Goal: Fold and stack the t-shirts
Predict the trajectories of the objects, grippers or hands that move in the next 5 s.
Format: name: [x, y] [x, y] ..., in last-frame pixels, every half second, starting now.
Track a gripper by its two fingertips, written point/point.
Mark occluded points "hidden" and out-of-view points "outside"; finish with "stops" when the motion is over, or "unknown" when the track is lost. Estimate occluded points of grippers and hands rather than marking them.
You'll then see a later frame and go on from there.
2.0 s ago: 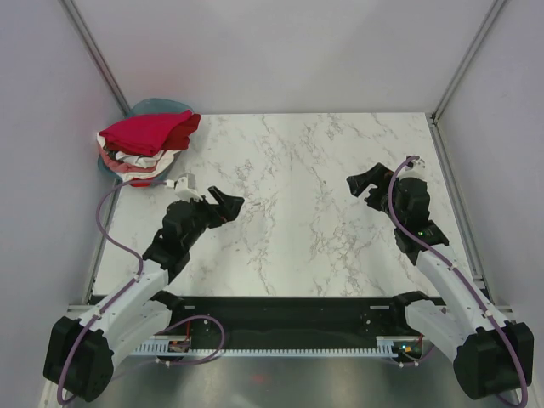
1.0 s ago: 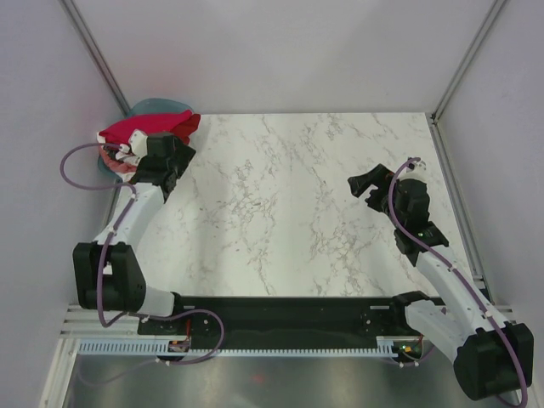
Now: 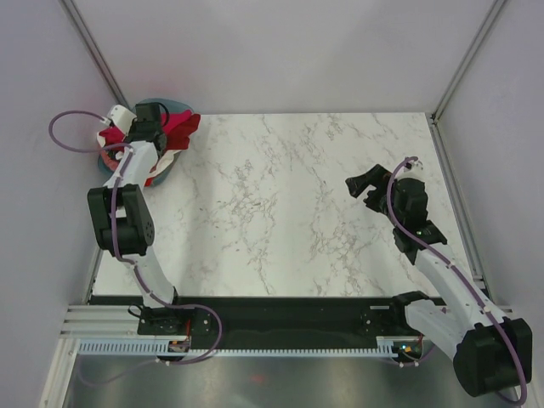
crimson t-shirt: [146, 132] [182, 121] [290, 203] [274, 253] [274, 254] [274, 254] [274, 254] [282, 246] [298, 231] stops
robot's left gripper: [149, 143]/[149, 143] [178, 97]/[178, 97] [238, 96]/[238, 96] [227, 182]/[246, 166] [235, 206]/[256, 197] [233, 207]/[254, 202] [232, 206]/[253, 201] [234, 208]/[254, 204] [253, 215]/[272, 216] [293, 231]/[309, 238] [291, 239]/[304, 245]
robot's right gripper: [348, 180]/[368, 191] [348, 180]/[368, 191] [355, 175]/[376, 185] [324, 191]/[347, 196] [289, 245]/[309, 237] [298, 315]/[314, 301] [303, 331]/[315, 320] [312, 284]/[312, 284] [347, 188]/[347, 188] stops

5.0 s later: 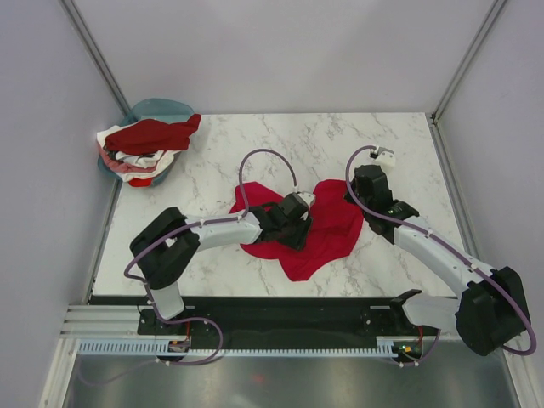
crimson t-shirt: [298, 228] [298, 228] [298, 228] [298, 227] [300, 221] [289, 199] [269, 160] [305, 178] [318, 233] [296, 219] [288, 205]
robot's left gripper: [292, 240]/[304, 246] [294, 246]/[307, 252] [294, 247]/[305, 253] [297, 245]/[297, 245] [236, 198]/[236, 198] [190, 139]/[190, 139] [142, 120]/[142, 120] [111, 148]/[111, 148] [181, 153]/[181, 153] [215, 151]/[215, 151] [197, 133]/[214, 117]
robot's right gripper: [349, 186]/[349, 186] [349, 187]/[349, 187] [349, 187]/[349, 187] [350, 187]/[350, 187] [361, 188]/[361, 188] [383, 167]/[383, 167] [436, 104]/[436, 104] [523, 123]/[523, 123] [432, 122]/[432, 122] [371, 137]/[371, 137] [339, 102]/[357, 112]

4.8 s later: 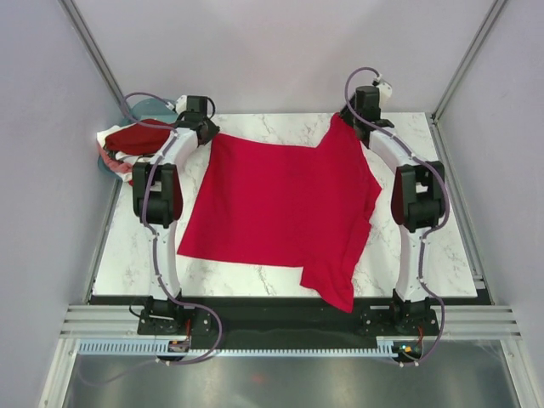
crimson t-shirt: [288, 205] [287, 206] [287, 206] [287, 206] [287, 206] [287, 206] [287, 206] [287, 206] [295, 208] [304, 211] [304, 212]
robot's left gripper: [210, 137]/[214, 132] [196, 146]/[214, 131] [193, 222]/[212, 204] [189, 245]/[207, 228] [190, 242]/[207, 227] [192, 242]/[207, 228] [194, 238]/[209, 225] [194, 237]/[208, 223] [193, 235]/[208, 222] [193, 235]/[208, 221] [205, 227]/[214, 220]
robot's right gripper: [344, 111]/[353, 117] [345, 120]/[363, 129] [336, 216]/[360, 220] [336, 275]/[354, 276] [338, 294]/[352, 294] [342, 284]/[356, 285] [341, 226]/[364, 232] [362, 211]/[376, 217] [371, 222]/[371, 222] [390, 230]/[390, 230] [390, 229]/[390, 229]

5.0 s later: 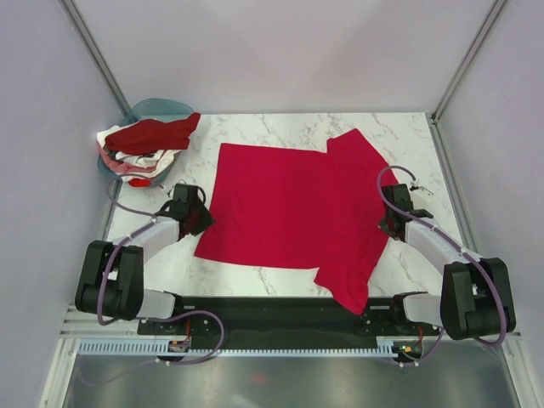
crimson t-shirt: [304, 212] [301, 207] [294, 189] [292, 165] [297, 172] stops
robot's left gripper: [206, 226]/[214, 221] [208, 215]/[208, 215] [206, 197]/[206, 197] [207, 173]/[207, 173] [198, 201]/[200, 199] [186, 221]/[203, 205] [196, 233]/[211, 221] [198, 230]/[212, 219] [200, 232]/[212, 223] [198, 233]/[208, 225] [202, 227]/[202, 227]
robot's right gripper: [390, 229]/[390, 229] [387, 225]/[387, 225] [375, 192]/[375, 192] [369, 162]/[369, 162] [395, 185]/[408, 199] [369, 210]/[387, 219] [345, 246]/[360, 249] [343, 252]/[350, 253] [356, 232]/[356, 232] [362, 228]/[362, 228] [361, 225]/[361, 225]

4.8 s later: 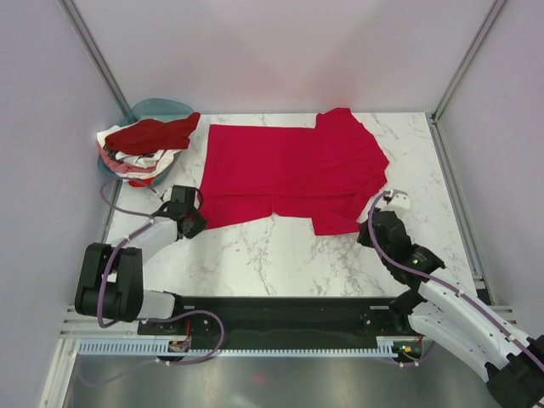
robot's left gripper: [202, 228]/[202, 228] [197, 219]/[197, 219] [197, 223]/[197, 223] [201, 210]/[201, 210] [198, 196]/[198, 196] [202, 184]/[202, 184] [201, 181]/[201, 181] [203, 159]/[205, 157] [195, 173]/[206, 156] [199, 222]/[208, 211] [203, 220]/[211, 208]
robot's right gripper: [360, 226]/[360, 226] [374, 216]/[374, 216] [383, 199]/[383, 199] [365, 180]/[365, 180] [360, 162]/[360, 162] [364, 146]/[364, 146] [369, 143]/[369, 143] [369, 139]/[369, 139] [363, 143]/[380, 153] [365, 201]/[377, 208] [360, 202]/[371, 210]

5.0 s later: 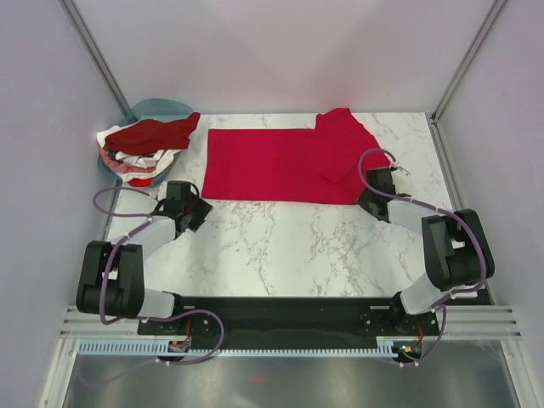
crimson t-shirt: [298, 161] [299, 161] [299, 162] [300, 162] [299, 164] [299, 165] [299, 174] [297, 172] [296, 181] [295, 195] [295, 209]
robot's left gripper: [203, 219]/[211, 207] [203, 217]/[210, 206] [203, 211]/[210, 200] [210, 197]/[210, 197] [208, 199]/[208, 199] [206, 200]/[206, 200] [199, 207]/[199, 207] [197, 208]/[197, 208] [193, 223]/[193, 223] [191, 245]/[192, 242] [183, 241]/[191, 227]
robot's right gripper: [362, 200]/[372, 208] [369, 198]/[369, 198] [366, 202]/[366, 202] [367, 196]/[369, 198] [367, 196]/[376, 205] [376, 202]/[376, 202] [381, 209]/[381, 209] [384, 189]/[384, 189] [387, 219]/[387, 219] [388, 225]/[400, 242] [382, 220]/[399, 234]

